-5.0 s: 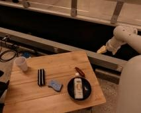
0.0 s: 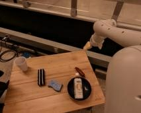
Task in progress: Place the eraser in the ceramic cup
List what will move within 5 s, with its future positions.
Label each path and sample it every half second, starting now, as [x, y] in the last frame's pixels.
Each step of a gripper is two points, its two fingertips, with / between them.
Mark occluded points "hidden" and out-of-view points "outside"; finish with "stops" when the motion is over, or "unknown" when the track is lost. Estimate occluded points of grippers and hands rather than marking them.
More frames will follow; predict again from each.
robot's right gripper: [84, 50]/[98, 48] [78, 50]/[92, 47] [70, 49]/[83, 45] [64, 50]/[78, 45] [59, 53]/[72, 49] [53, 55]/[66, 52] [47, 58]/[59, 53] [40, 60]/[53, 54] [31, 64]/[45, 58] [26, 64]/[40, 58] [29, 67]/[42, 61]

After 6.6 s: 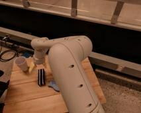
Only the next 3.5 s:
black and white striped eraser: [41, 77] [41, 77] [41, 76] [41, 76] [41, 75] [41, 75] stops
robot's right gripper: [31, 73]/[44, 68] [31, 76]/[45, 70] [32, 78]/[45, 72] [34, 77]/[47, 72] [36, 77]/[48, 72] [39, 76]/[45, 73] [39, 73]/[42, 72] [38, 71]/[41, 70]

